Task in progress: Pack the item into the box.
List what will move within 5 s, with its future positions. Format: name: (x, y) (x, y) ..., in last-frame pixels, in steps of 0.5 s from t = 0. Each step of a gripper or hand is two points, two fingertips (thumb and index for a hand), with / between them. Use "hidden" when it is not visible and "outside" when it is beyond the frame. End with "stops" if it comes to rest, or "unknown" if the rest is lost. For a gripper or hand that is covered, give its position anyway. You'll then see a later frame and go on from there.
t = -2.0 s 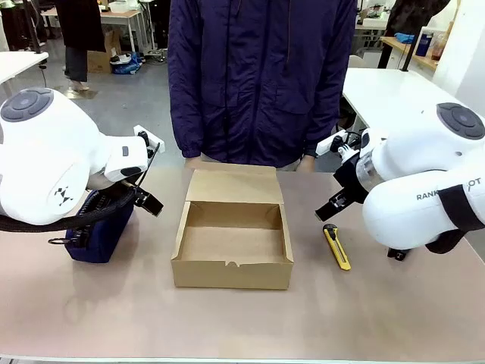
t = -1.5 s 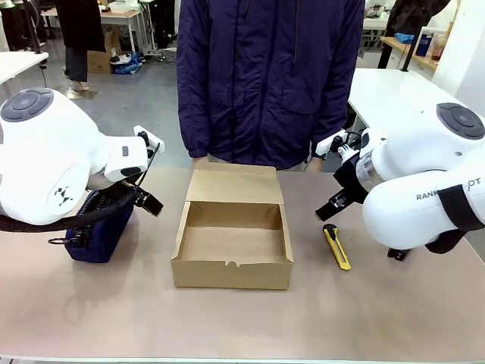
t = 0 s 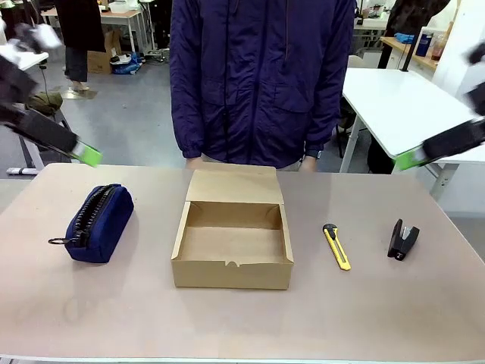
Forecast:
hand on the left: (202, 176)/(195, 184) (200, 176)/(193, 184) (199, 176)/(192, 184) (198, 175)/(190, 183) (197, 174)/(189, 182) (195, 173)/(188, 181) stops
hand on the right: (299, 176)/(305, 184) (298, 175)/(303, 184) (296, 172)/(301, 180) (321, 153)/(328, 165) (359, 171)/(386, 190) (360, 187)/(389, 206) (361, 187)/(390, 206) (359, 186)/(387, 205) (357, 186)/(385, 204) stops
robot's left gripper: (94, 159)/(76, 152) outside/(4, 158) outside/(10, 161) outside/(6, 163) stops
robot's right gripper: (421, 160)/(405, 160) outside outside outside outside outside outside (469, 218)/(449, 193) (423, 243)/(390, 225) (432, 259)/(394, 243) (427, 249)/(391, 232)

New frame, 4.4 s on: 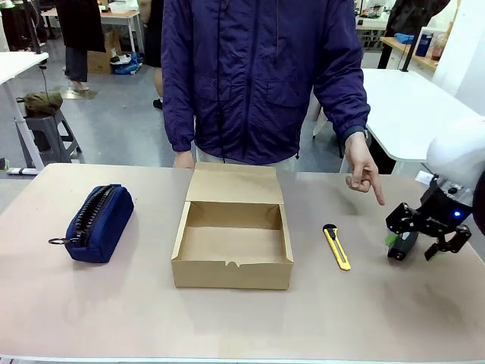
black stapler: (403, 240) (403, 240) (403, 240) (405, 240) (406, 240) (399, 238) (359, 225) (311, 212) (255, 216) (241, 234) (243, 239)
hand on the left: (192, 171)/(185, 179) (192, 171)/(185, 179) (192, 171)/(186, 179) (193, 171)/(186, 179) (193, 171)/(186, 180) (191, 172)/(184, 180) (181, 173)/(174, 182) (171, 175)/(165, 184) (169, 176)/(163, 184) (184, 175)/(177, 184) (203, 173)/(196, 182)
hand on the right: (355, 186)/(383, 204) (354, 186)/(382, 205) (354, 187)/(382, 205) (354, 187)/(382, 205) (355, 187)/(382, 205) (348, 186)/(373, 202) (309, 177)/(324, 189) (278, 171)/(283, 179) (275, 171)/(281, 180) outside outside
robot's right gripper: (428, 258)/(391, 243) (430, 251)/(393, 233) (420, 247)/(386, 231) (415, 247)/(393, 237) (411, 245)/(395, 238) (419, 241)/(402, 235) (404, 214)/(388, 213) (314, 207)/(308, 217) (250, 207)/(248, 220) (237, 231)/(236, 244) (242, 230)/(241, 250)

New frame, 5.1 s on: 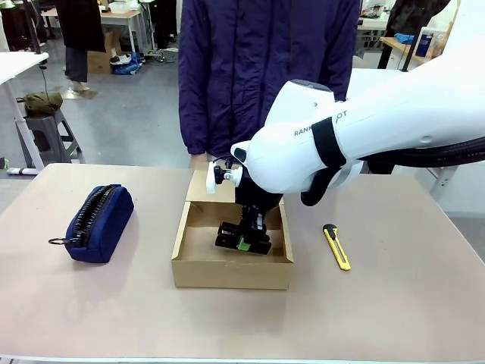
black stapler: (243, 239) (236, 253) stops
hand on the left: (207, 173)/(200, 181) (210, 171)/(203, 180) (200, 174)/(192, 182) (197, 174)/(190, 183) (198, 174)/(191, 183) (199, 174)/(192, 183) (201, 174)/(193, 183) (201, 174)/(193, 183) (204, 161)/(197, 171) (216, 118)/(212, 136) (220, 169)/(210, 187)
hand on the right: outside outside outside (292, 174)/(297, 183) (291, 174)/(296, 183) (292, 174)/(297, 183) (292, 174)/(298, 182) (292, 174)/(298, 182) (292, 162)/(297, 172) (288, 125)/(293, 140) (258, 171)/(270, 189)
robot's right gripper: (243, 224)/(243, 252) (239, 224)/(239, 251) (240, 213)/(239, 241) (287, 177)/(271, 197) (409, 165)/(394, 153) outside outside outside stops

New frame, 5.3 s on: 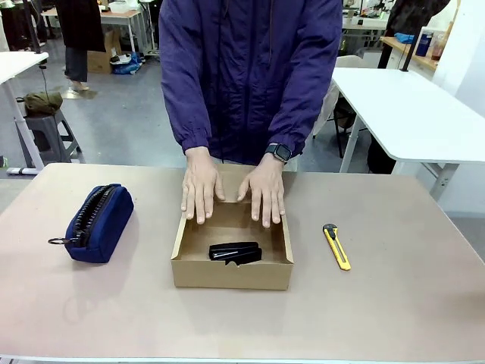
hand on the left: (223, 199)/(208, 217) (224, 197)/(208, 215) (225, 183)/(212, 199) (215, 162)/(207, 172) (195, 162)/(191, 167) (193, 164)/(187, 167) (191, 166)/(186, 168) stops
hand on the right: (239, 199)/(255, 219) (238, 198)/(253, 218) (240, 183)/(252, 202) (269, 163)/(276, 175) (307, 166)/(311, 169) (310, 167)/(315, 170) stops
robot's left gripper: outside/(5, 161) outside/(5, 161) (22, 121)/(41, 151) (127, 145)/(128, 166) (171, 174)/(164, 190) (174, 174)/(165, 190) (176, 178)/(167, 195) (188, 177)/(179, 196) (200, 176)/(192, 196) (203, 171)/(199, 193) (205, 175)/(203, 191)
robot's right gripper: outside outside (466, 202)/(479, 170) (375, 180)/(375, 154) (329, 173)/(325, 148) (324, 176)/(319, 150) (320, 183)/(315, 157) (299, 191)/(292, 164) (280, 197)/(272, 170) (274, 201)/(267, 173) (271, 199)/(266, 177)

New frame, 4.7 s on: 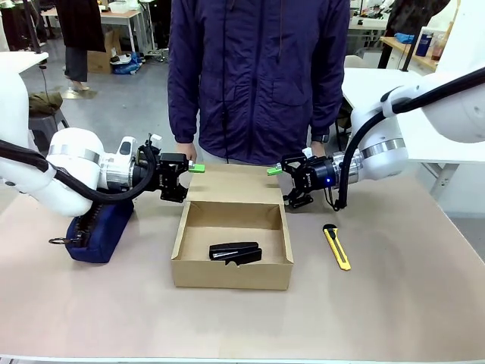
cardboard box with hinged lid: (233, 228) (233, 228) (233, 228) (233, 225) (233, 221) (233, 216) (233, 212) (233, 209) (234, 209) (234, 214) (234, 220)
robot's left gripper: (205, 173)/(202, 192) (204, 175)/(202, 191) (206, 178)/(204, 191) (206, 177)/(204, 190) (207, 170)/(205, 181) (202, 163)/(201, 171) (201, 163)/(199, 168) (201, 164)/(199, 169) (202, 163)/(201, 168) (201, 157)/(202, 156) (200, 163)/(200, 155)
robot's right gripper: (272, 200)/(267, 176) (271, 199)/(266, 177) (271, 196)/(267, 174) (270, 194)/(266, 176) (270, 187)/(267, 171) (273, 185)/(271, 175) (274, 184)/(274, 179) (274, 186)/(275, 181) (274, 185)/(275, 181) (275, 165)/(274, 168) (271, 161)/(269, 173)

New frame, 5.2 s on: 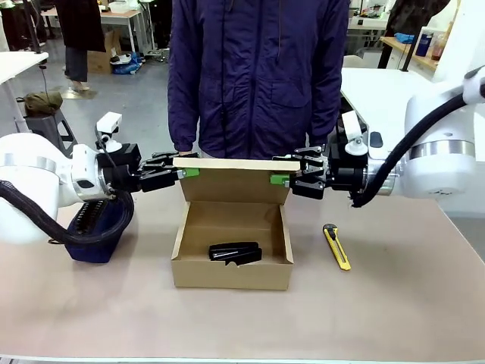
cardboard box with hinged lid: (234, 223) (234, 229) (233, 234) (233, 239) (233, 243) stops
hand on the left: (193, 171)/(187, 177) (193, 171)/(187, 177) (192, 171)/(186, 177) (190, 171)/(184, 178) (187, 172)/(181, 179) (181, 172)/(175, 180) (178, 173)/(172, 181) (178, 174)/(172, 182) stops
hand on the right: (308, 171)/(312, 178) (307, 171)/(312, 178) (306, 171)/(311, 178) (302, 170)/(308, 178) (298, 170)/(304, 178) (291, 169)/(297, 177) (287, 169)/(293, 177) stops
robot's left gripper: (199, 169)/(200, 158) (199, 180)/(200, 166) (194, 190)/(197, 172) (160, 199)/(166, 173) (136, 173)/(141, 148) (183, 195)/(187, 170) (198, 211)/(199, 187) (201, 234)/(205, 209) (200, 244)/(206, 218) (200, 239)/(205, 214) (174, 199)/(180, 178)
robot's right gripper: (272, 163)/(270, 177) (272, 173)/(271, 191) (279, 177)/(279, 201) (305, 169)/(302, 196) (319, 152)/(314, 175) (286, 172)/(282, 190) (272, 196)/(268, 215) (268, 209)/(264, 227) (268, 214)/(265, 233) (269, 212)/(266, 233) (290, 201)/(289, 221)

